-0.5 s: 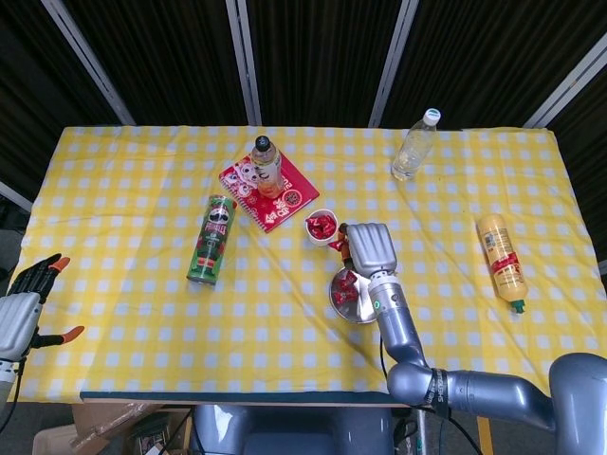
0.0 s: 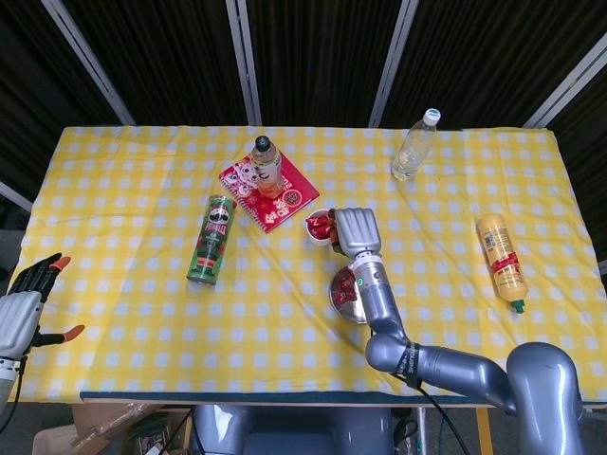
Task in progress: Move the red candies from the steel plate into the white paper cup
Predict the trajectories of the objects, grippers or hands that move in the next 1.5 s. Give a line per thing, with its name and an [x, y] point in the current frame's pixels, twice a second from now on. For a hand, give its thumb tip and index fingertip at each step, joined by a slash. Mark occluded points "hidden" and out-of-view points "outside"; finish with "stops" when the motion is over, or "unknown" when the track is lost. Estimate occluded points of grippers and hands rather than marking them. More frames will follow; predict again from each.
right robot hand: [332, 226]/[330, 215] [331, 230]/[326, 206] [332, 240]/[328, 208] [357, 260]/[351, 227]

